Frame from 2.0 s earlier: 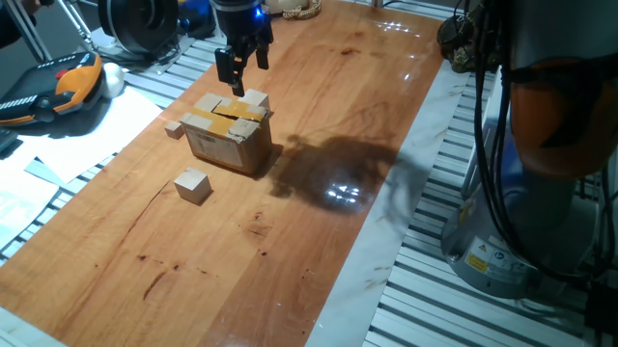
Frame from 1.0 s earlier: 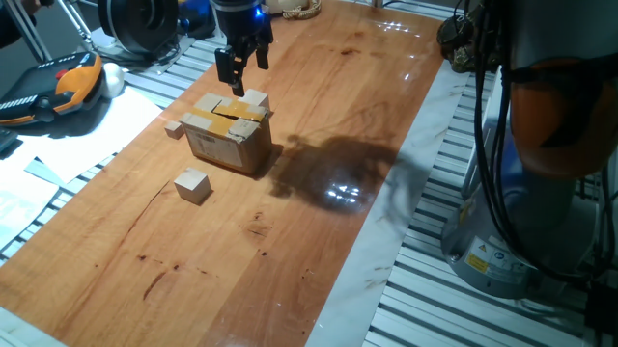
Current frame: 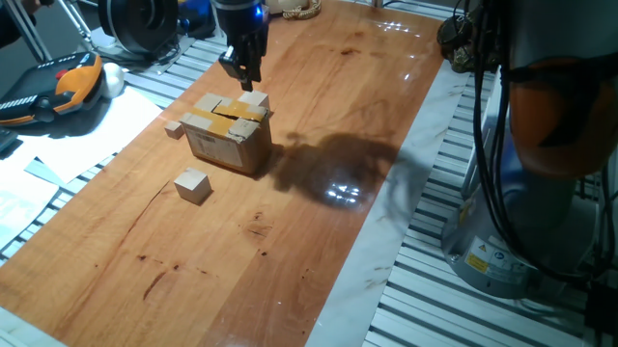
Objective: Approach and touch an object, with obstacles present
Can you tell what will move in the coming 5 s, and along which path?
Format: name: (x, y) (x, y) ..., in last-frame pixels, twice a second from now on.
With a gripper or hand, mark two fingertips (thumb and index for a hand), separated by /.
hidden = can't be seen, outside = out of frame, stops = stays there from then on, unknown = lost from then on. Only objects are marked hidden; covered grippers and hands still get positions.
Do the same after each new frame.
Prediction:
gripper: (247, 88)/(255, 80) (250, 83)/(250, 83) (250, 79)/(250, 79) (251, 77)/(251, 77) (259, 72)/(259, 72) (270, 71)/(270, 71) (272, 72)/(272, 72) (271, 75)/(271, 75) stops

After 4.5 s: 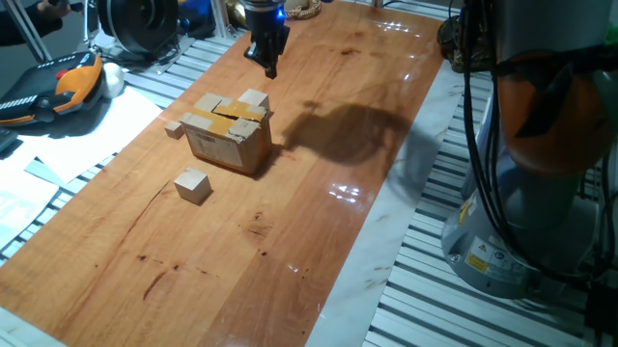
human hand: (59, 13)/(69, 8) (58, 14)/(67, 9) (57, 15)/(66, 10) (56, 15)/(66, 11) (53, 18)/(62, 13) (52, 19)/(62, 14) (51, 19)/(61, 14) (51, 19)/(61, 14) (51, 19)/(61, 14) (50, 8)/(59, 5) (49, 2)/(58, 0)
gripper: (271, 75)/(271, 75) (270, 77)/(270, 77) (262, 74)/(262, 74) (254, 77)/(254, 77) (246, 77)/(246, 77) (240, 81)/(240, 81) (238, 82)/(238, 82) stops

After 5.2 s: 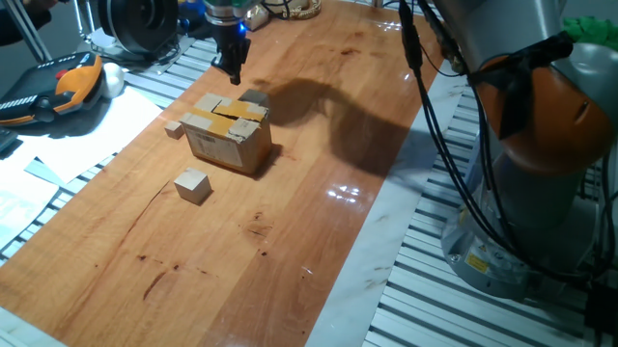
gripper: (235, 82)/(235, 82) (233, 82)/(233, 82) (232, 87)/(232, 87) (232, 91)/(232, 91) (233, 93)/(233, 93) (235, 95)/(235, 95) (237, 97)/(237, 97) (242, 98)/(242, 98) (229, 88)/(229, 88) (228, 84)/(228, 84) (220, 74)/(220, 74)

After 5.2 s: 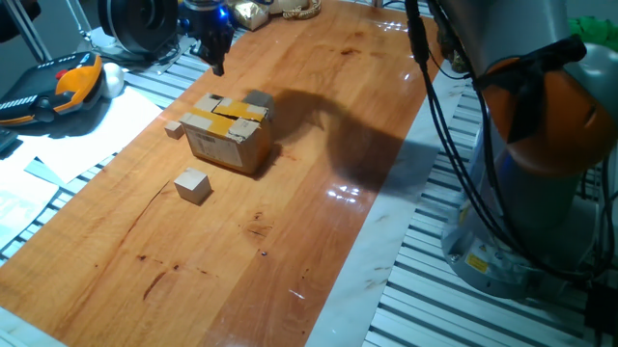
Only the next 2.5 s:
gripper: (218, 72)/(218, 72) (217, 72)/(217, 72) (215, 75)/(215, 75) (220, 78)/(220, 78) (224, 83)/(224, 83) (225, 84)/(225, 84)

